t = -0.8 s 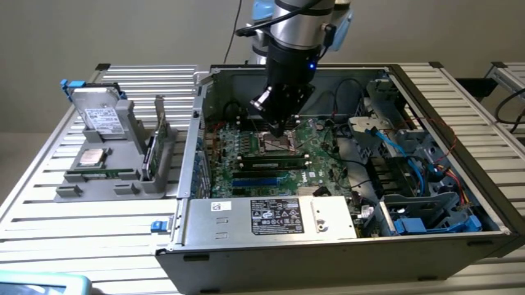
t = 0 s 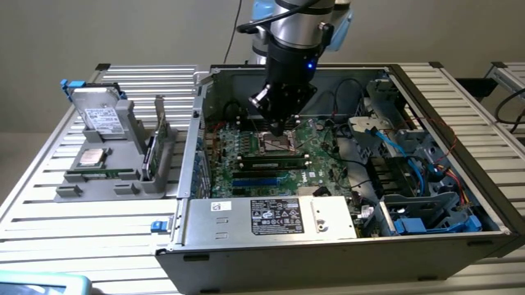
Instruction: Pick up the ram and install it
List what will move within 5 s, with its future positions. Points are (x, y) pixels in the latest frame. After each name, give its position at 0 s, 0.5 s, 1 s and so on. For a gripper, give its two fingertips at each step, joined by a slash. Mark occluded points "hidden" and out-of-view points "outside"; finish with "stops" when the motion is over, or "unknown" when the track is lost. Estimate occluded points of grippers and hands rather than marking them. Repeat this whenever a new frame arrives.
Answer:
gripper: (276, 133)/(276, 133) (276, 133)/(276, 133) (276, 134)/(276, 134) (279, 137)/(279, 137) (282, 137)/(282, 137) (283, 137)/(283, 137) (284, 137)/(283, 137) (283, 137)/(283, 137) (284, 132)/(283, 132) (284, 126)/(284, 126) (285, 118)/(284, 118)

